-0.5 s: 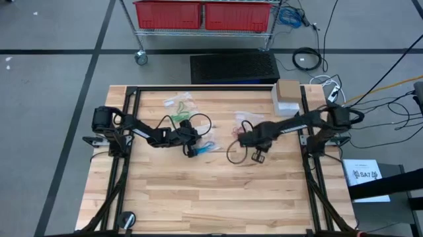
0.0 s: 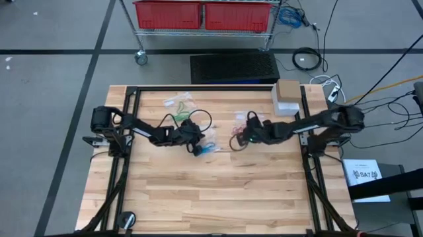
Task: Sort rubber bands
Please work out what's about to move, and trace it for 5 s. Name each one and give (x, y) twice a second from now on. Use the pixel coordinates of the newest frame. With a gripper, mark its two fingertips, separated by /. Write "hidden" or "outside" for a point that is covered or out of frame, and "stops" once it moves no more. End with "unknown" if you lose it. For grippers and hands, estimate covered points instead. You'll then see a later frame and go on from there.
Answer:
clear bag of green rubber bands: (181, 107) (181, 107) (181, 107) (181, 107) (181, 107) (181, 108) (179, 116) (175, 137) (173, 150) stops
clear bag of blue rubber bands: (202, 140) (206, 141) (210, 143) (213, 146) stops
clear bag of red rubber bands: (249, 127) (251, 135) (252, 144) (253, 149) stops
robot's left gripper: (205, 136)/(205, 136) (204, 137)/(204, 137) (208, 141)/(208, 141) (220, 151)/(220, 151) (220, 147)/(220, 147) (185, 109)/(185, 109) (173, 122)/(173, 122) (166, 144)/(166, 144) (167, 154)/(167, 154) (176, 150)/(176, 150) (193, 141)/(193, 141)
robot's right gripper: (245, 131)/(245, 131) (245, 137)/(245, 137) (253, 149)/(253, 149) (252, 151)/(252, 151) (250, 145)/(250, 145) (248, 137)/(248, 137) (248, 137)/(248, 137) (248, 137)/(248, 137) (248, 137)/(248, 137) (247, 135)/(247, 135) (246, 141)/(246, 141)

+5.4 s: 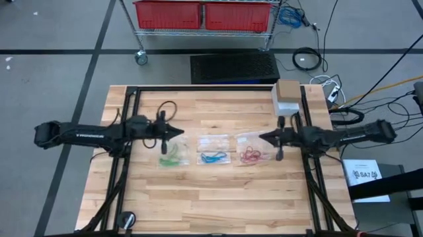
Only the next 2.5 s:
robot's left gripper: (186, 133)/(186, 133) (176, 125)/(176, 125) (171, 118)/(171, 118) (164, 119)/(164, 119) stops
robot's right gripper: (257, 136)/(257, 136) (266, 126)/(266, 126) (266, 122)/(266, 122) stops

